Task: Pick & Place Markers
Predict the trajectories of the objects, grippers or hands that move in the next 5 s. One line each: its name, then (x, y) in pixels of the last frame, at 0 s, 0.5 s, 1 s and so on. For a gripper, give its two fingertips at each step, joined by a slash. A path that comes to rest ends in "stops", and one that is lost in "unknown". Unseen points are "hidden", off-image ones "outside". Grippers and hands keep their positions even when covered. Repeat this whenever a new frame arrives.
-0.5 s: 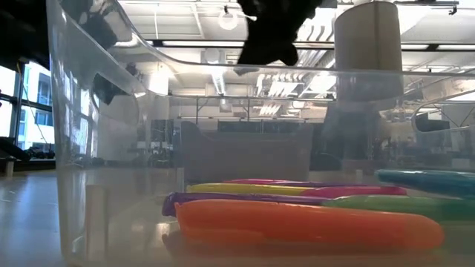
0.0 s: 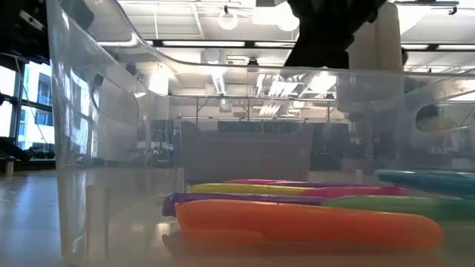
robot's left gripper: (119, 43)/(119, 43) (115, 45)/(115, 45) (123, 53)/(123, 53) stops
robot's right gripper: (281, 75)/(281, 75) (297, 60)/(297, 60) (341, 81)/(341, 81) (381, 80)/(381, 80) (385, 51)/(385, 52) (371, 64)/(371, 65) stops

